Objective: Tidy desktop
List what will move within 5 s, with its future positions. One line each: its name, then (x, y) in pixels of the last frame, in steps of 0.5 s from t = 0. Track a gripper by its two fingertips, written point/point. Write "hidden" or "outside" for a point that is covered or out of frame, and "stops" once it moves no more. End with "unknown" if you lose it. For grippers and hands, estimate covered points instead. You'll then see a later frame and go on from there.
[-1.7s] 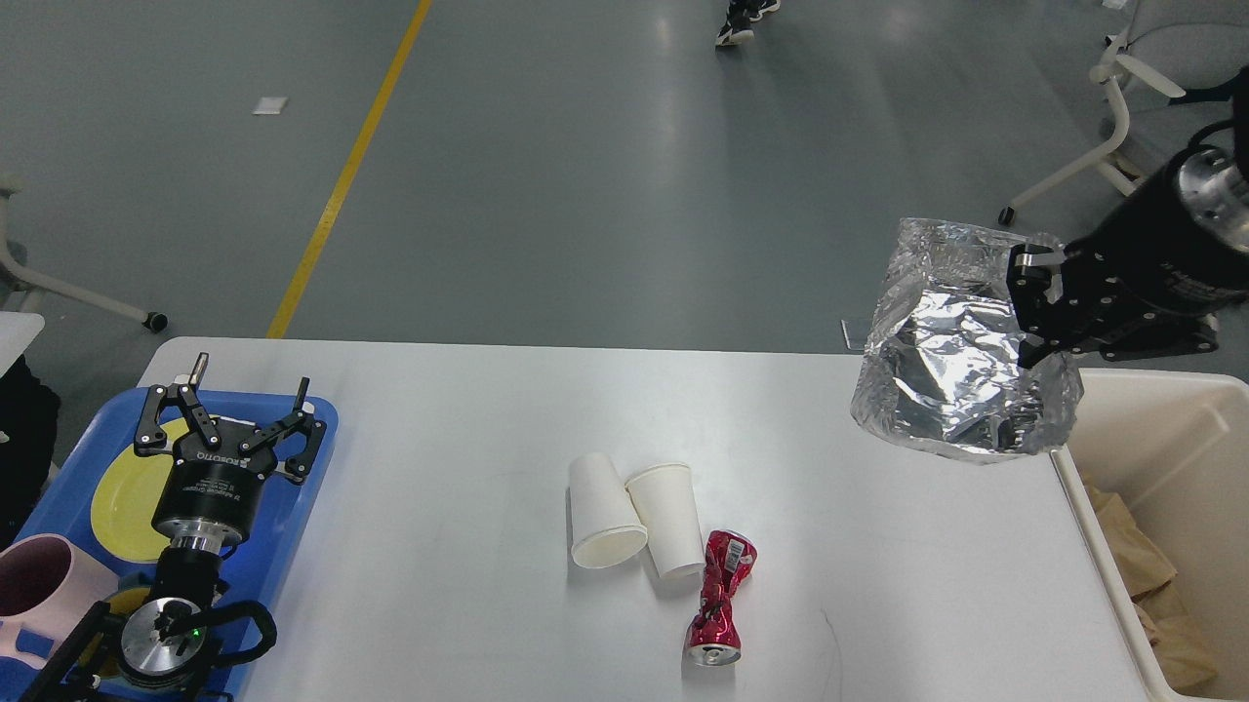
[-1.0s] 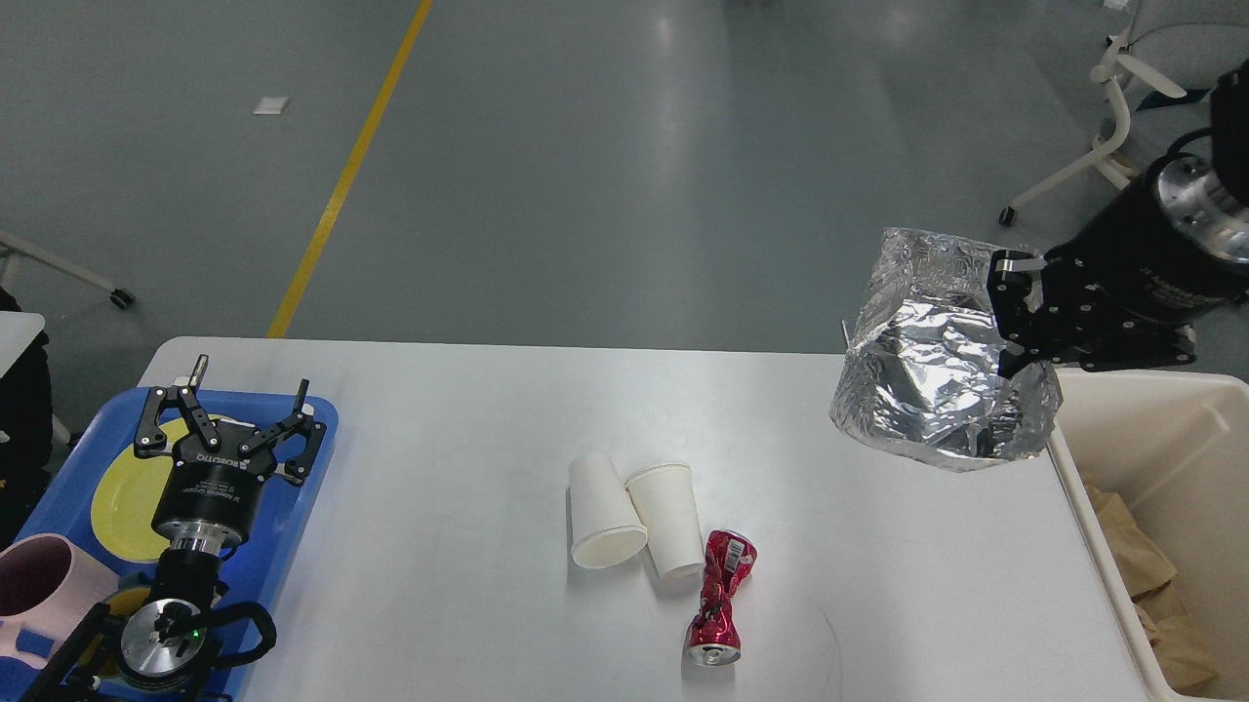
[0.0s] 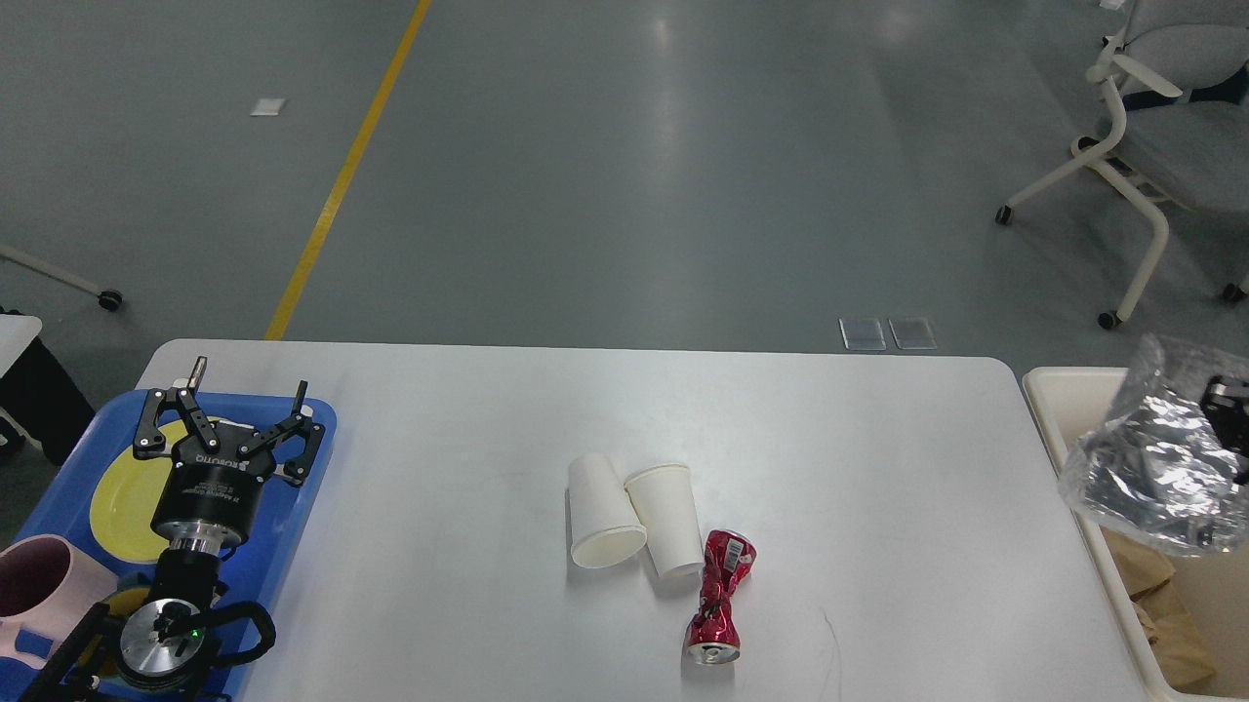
crumpled aluminium foil tray: (1169, 449) (1219, 522) (1213, 570) (1199, 610) (1203, 638) (1206, 653) stops
robot's right gripper: outside outside outside (1217, 589)/outside (1228, 556)/outside (1149, 433)/outside (978, 382)/(1103, 385) (919, 410)/(1037, 419) (757, 503)/(848, 524) (682, 581)/(758, 605) (711, 615)/(724, 619)

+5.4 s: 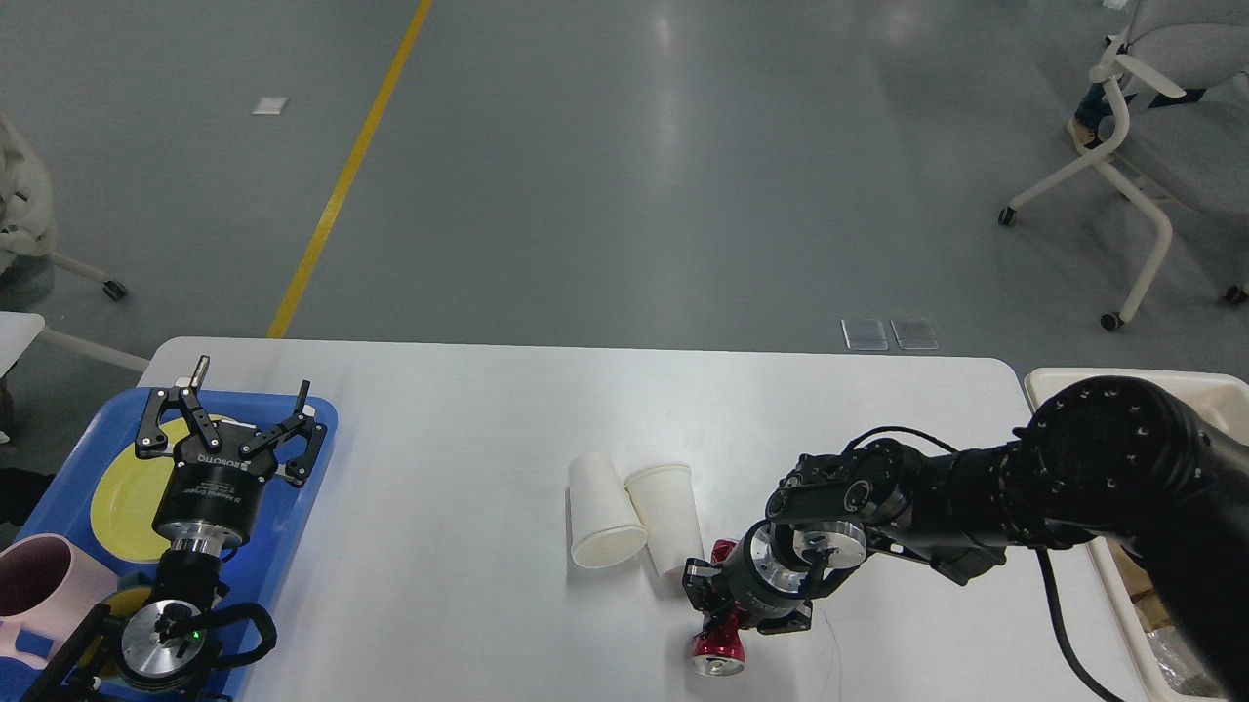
crushed red can: (724, 606) (821, 550) (998, 441) (1131, 417) (1234, 519) (1208, 584) (1198, 581) hidden hidden hidden hidden
robot's right gripper: (719, 620)/(719, 620) (820, 563)/(820, 563) (979, 447)/(979, 447) (1156, 418)/(1156, 418) outside (1207, 596)/(1207, 596) (1158, 570)/(1241, 624) (1148, 538)/(1229, 592) (1094, 459)/(1189, 494) (944, 437)/(1059, 442) (857, 439)/(983, 439)

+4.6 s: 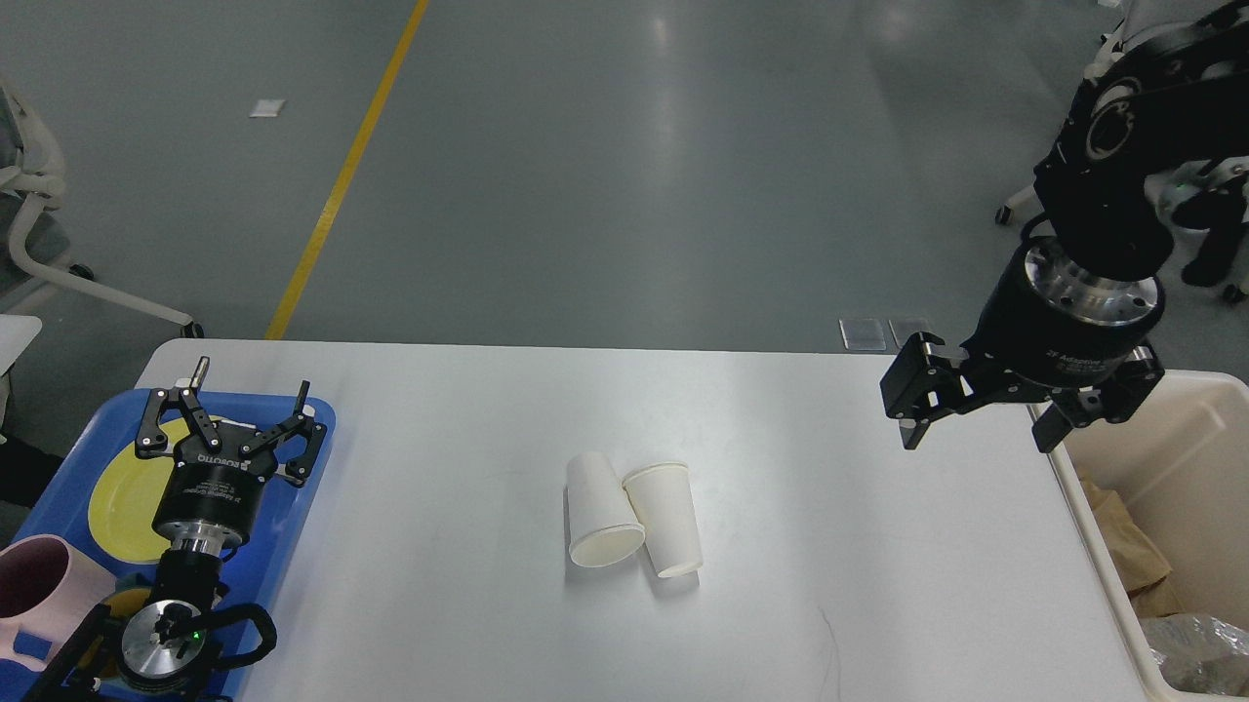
white paper cup: (667, 519) (667, 519) (667, 519) (667, 519) (667, 519) (672, 521) (693, 516) (729, 493) (751, 466) (760, 453) (985, 449)
robot's right gripper: (916, 433)/(1036, 436) (857, 426)/(979, 429) (690, 474)/(776, 494) (632, 461)/(704, 478) (636, 474)/(705, 484) (646, 490)/(711, 503) (681, 502)/(681, 502) (738, 478)/(738, 478) (638, 451)/(638, 451) (729, 422)/(729, 422) (1004, 408)/(1004, 408)

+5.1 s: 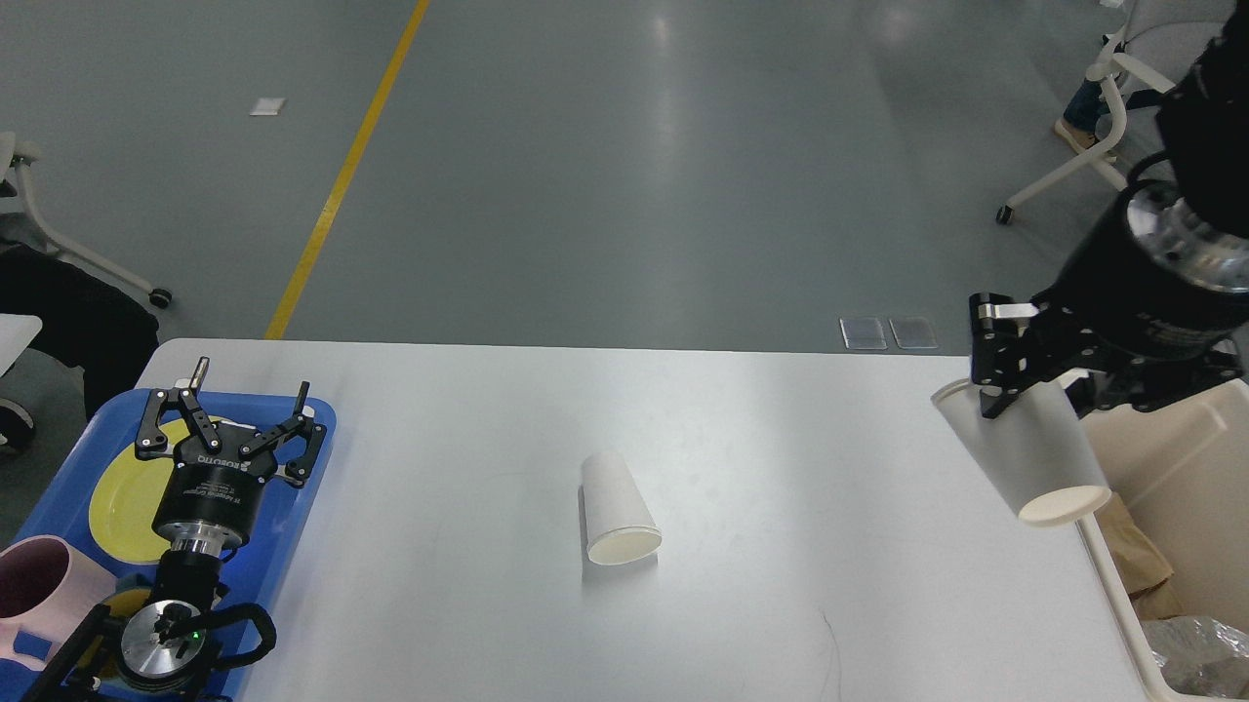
white paper cup: (1025, 449) (1191, 388) hidden hidden (1196, 585) (1151, 593) hidden hidden hidden hidden hidden
robot's right gripper: (1036, 392)/(1036, 392) (1221, 347)/(1221, 347) outside outside (1185, 563)/outside (1183, 561)/outside (1175, 544)/outside (1212, 523)/outside (1148, 449)/outside (995, 353)/(1128, 362) (864, 373)/(988, 366)

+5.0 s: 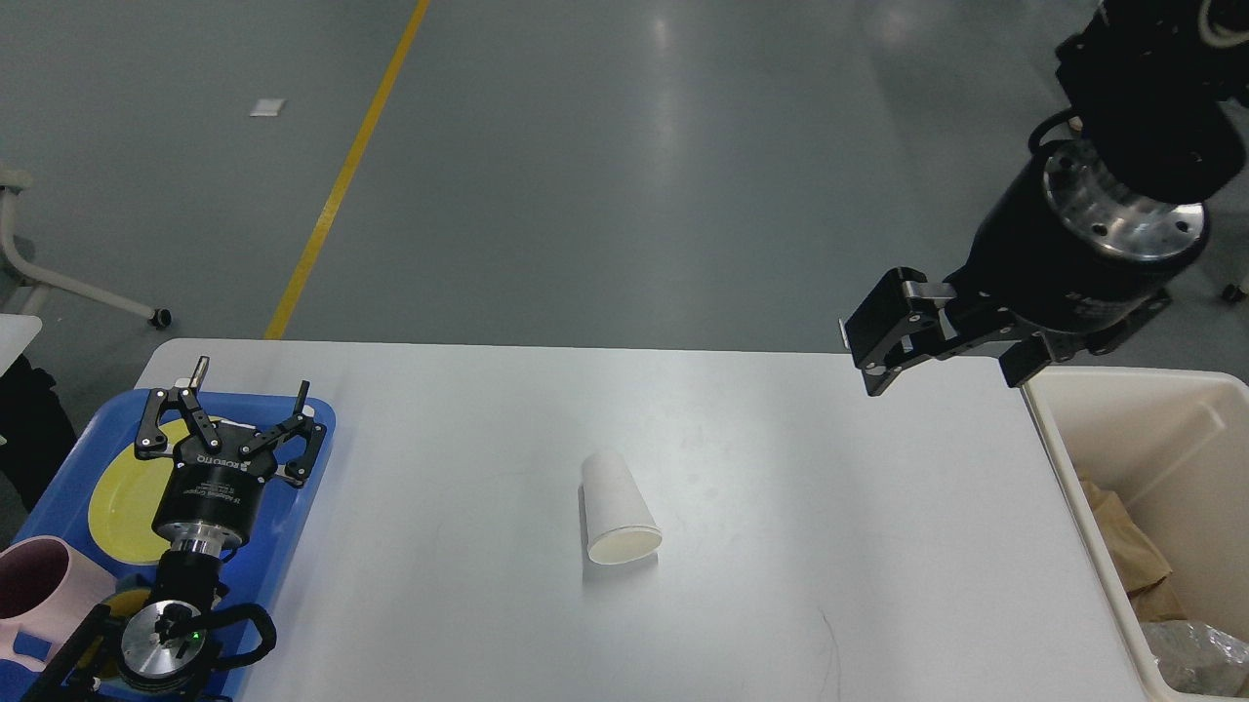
white paper cup: (619, 509) (619, 509) (619, 509) (619, 509) (619, 509) (620, 508) (622, 505) (641, 491) (716, 461) (818, 429) hidden
robot's right gripper: (851, 372)/(972, 365) (588, 456)/(678, 440) (605, 492)/(679, 497) (599, 493)/(670, 507) (596, 516)/(667, 535) (590, 491)/(640, 534) (607, 516)/(615, 525) (613, 505)/(613, 505) (700, 479)/(700, 479) (851, 448)/(851, 448) (1053, 372)/(1053, 372)

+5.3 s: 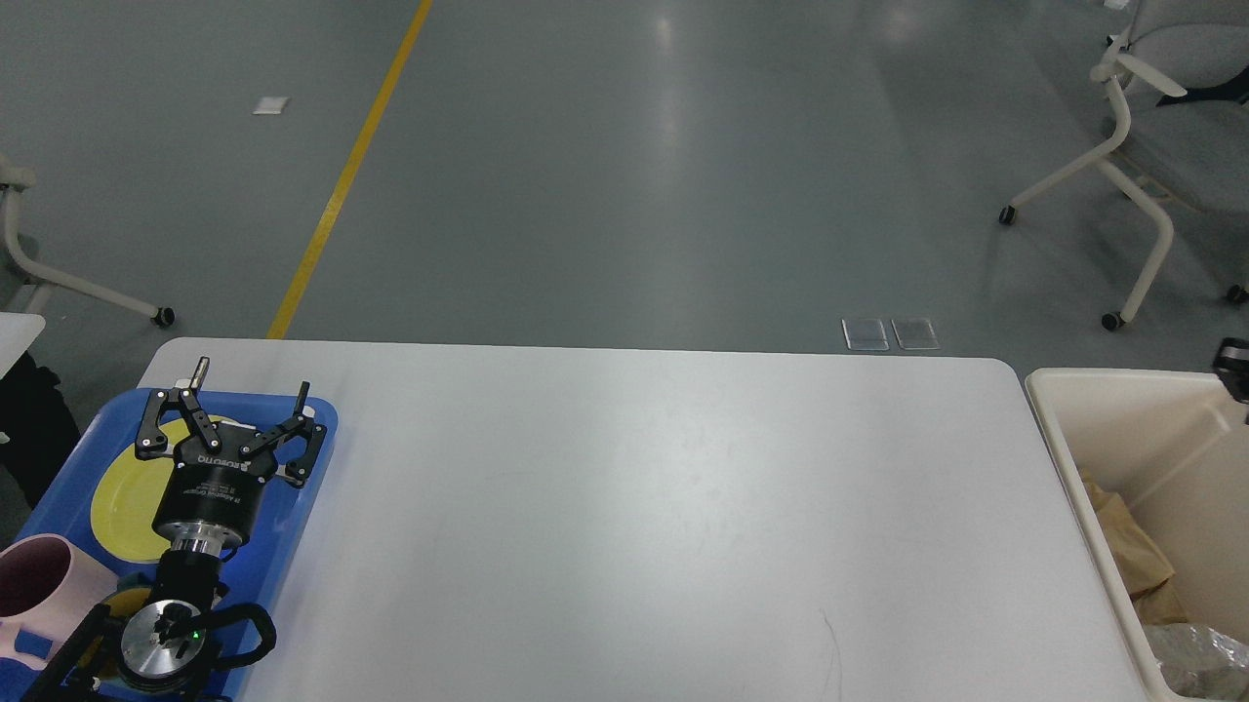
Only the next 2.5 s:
robot's right gripper: outside outside (1168, 544)/outside (1192, 539)/outside (1188, 413)/(1182, 489) (1112, 285)/(1035, 339)

